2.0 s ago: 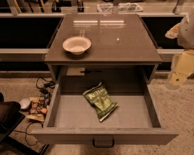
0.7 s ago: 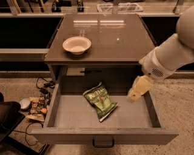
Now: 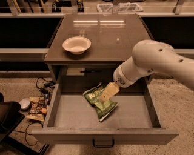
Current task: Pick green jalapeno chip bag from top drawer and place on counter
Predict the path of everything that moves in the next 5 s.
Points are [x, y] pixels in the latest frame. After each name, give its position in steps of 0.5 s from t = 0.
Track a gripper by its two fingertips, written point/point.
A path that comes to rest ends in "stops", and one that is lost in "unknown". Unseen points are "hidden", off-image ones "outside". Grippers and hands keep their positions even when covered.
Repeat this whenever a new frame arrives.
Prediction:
green jalapeno chip bag: [100, 101] [100, 101] [100, 102] [100, 103] [100, 105] [100, 105] [99, 104] [104, 88] [110, 71] [107, 43] [103, 26]
robot gripper: [102, 101]/[117, 74] [94, 107]/[110, 84] [93, 109]/[107, 90] [96, 108]/[106, 96] [99, 105]/[102, 101] [99, 105]/[102, 101] [98, 104]/[101, 100] [104, 88]/[107, 82] [109, 71]/[113, 65] [107, 41]/[110, 35] [103, 23]/[106, 18]

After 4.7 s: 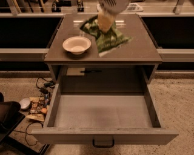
green jalapeno chip bag: [105, 34] [103, 23] [99, 13] [95, 7] [93, 5] [100, 9] [103, 14] [102, 19] [96, 25] [96, 26] [95, 27]
robot gripper: [104, 31]/[107, 26] [103, 19]/[105, 14] [98, 11]/[101, 6] [93, 5]/[96, 1] [89, 2]/[93, 0] [98, 6]/[101, 4] [101, 11]/[104, 8] [100, 16]/[103, 14] [94, 23]/[97, 20] [94, 23]/[98, 21] [90, 26]/[100, 22]

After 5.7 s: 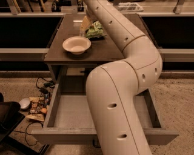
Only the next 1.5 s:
robot gripper: [82, 31]/[105, 23] [88, 27]/[112, 18] outside outside

